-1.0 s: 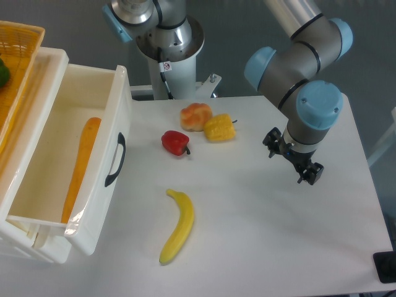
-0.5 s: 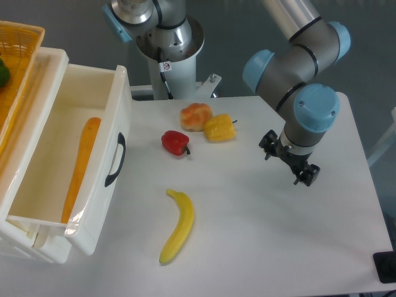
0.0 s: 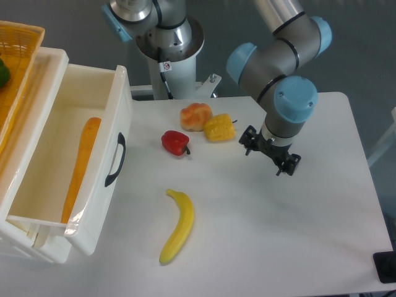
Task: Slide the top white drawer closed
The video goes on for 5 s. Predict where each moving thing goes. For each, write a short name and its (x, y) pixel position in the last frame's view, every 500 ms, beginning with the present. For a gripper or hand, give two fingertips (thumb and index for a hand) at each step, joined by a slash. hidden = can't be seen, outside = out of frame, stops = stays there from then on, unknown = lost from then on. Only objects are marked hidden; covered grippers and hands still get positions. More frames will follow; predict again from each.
top white drawer with black handle: (74, 157) (74, 157) (74, 157) (74, 157) (74, 157) (71, 157) (63, 156) (54, 156) (44, 154) (37, 153) (32, 152)
long orange baguette: (80, 170) (80, 170) (80, 170) (80, 170) (80, 170) (77, 170) (69, 169) (58, 168) (46, 167) hidden hidden
gripper: (277, 172)/(249, 153) (265, 174)/(235, 159) (224, 182)/(210, 178) (178, 178)/(175, 177) (142, 175)/(139, 174) (132, 160)/(129, 159) (117, 159)/(113, 158) (105, 159)/(101, 157) (95, 157)/(91, 155) (83, 155)/(78, 153) (78, 156)/(73, 153)

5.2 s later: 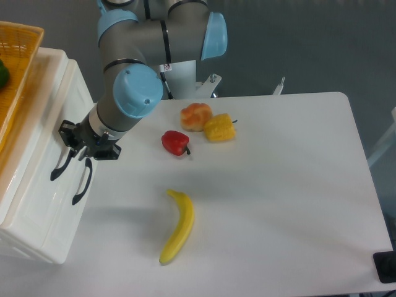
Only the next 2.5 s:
human hand: outside outside outside outside (64, 277)/(57, 265) (62, 226)/(60, 207)
gripper: (78, 156)/(73, 154) (131, 168)/(108, 160) (209, 176)/(180, 171) (261, 173)/(232, 172) (301, 160)/(265, 160) (323, 174)/(287, 169)

